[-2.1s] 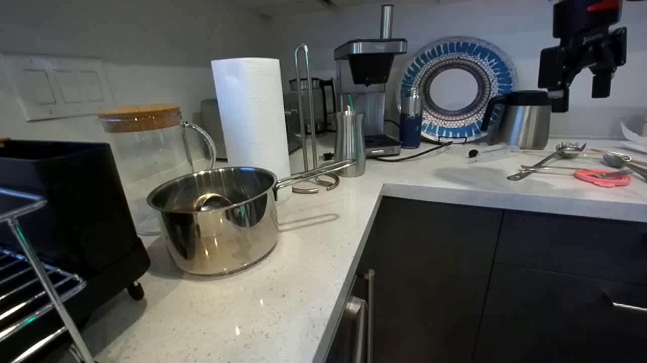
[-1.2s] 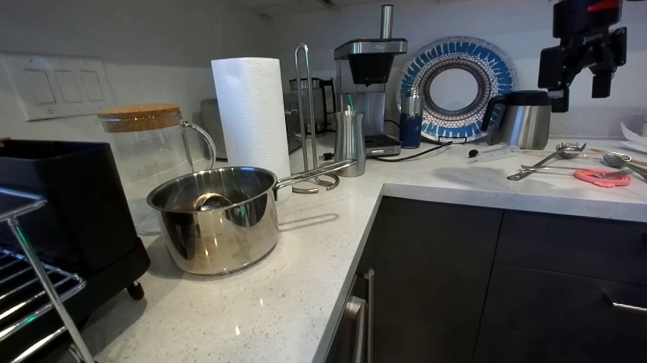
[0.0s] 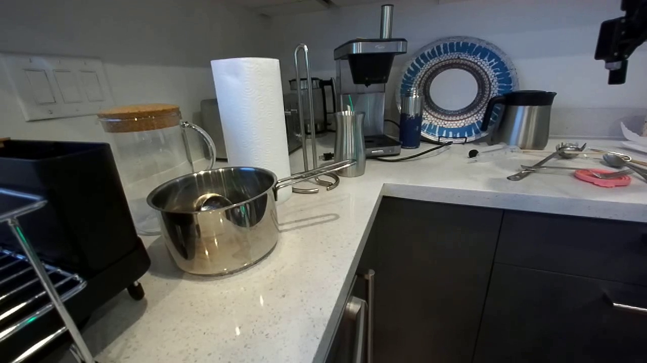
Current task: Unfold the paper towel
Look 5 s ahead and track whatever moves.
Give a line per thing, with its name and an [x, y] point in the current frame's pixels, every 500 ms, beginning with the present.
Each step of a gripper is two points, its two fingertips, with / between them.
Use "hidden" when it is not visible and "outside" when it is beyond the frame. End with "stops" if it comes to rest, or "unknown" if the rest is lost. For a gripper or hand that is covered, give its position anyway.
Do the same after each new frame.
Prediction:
gripper: outside/[619, 85] outside outside outside outside outside outside outside outside outside outside

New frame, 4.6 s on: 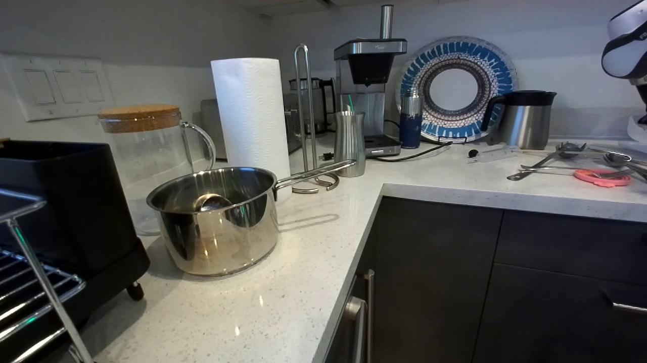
white paper towel sheet: [638, 135] [634, 135] [631, 131] [628, 111] [626, 105] [617, 110] [601, 114] [584, 119] [562, 119] [559, 152] [553, 163]
gripper: outside outside outside outside outside [615, 82]/[614, 82] [583, 83]/[583, 83] [552, 85]/[552, 86] [525, 80]/[525, 81] [514, 87]/[510, 89] [573, 90]/[553, 96]

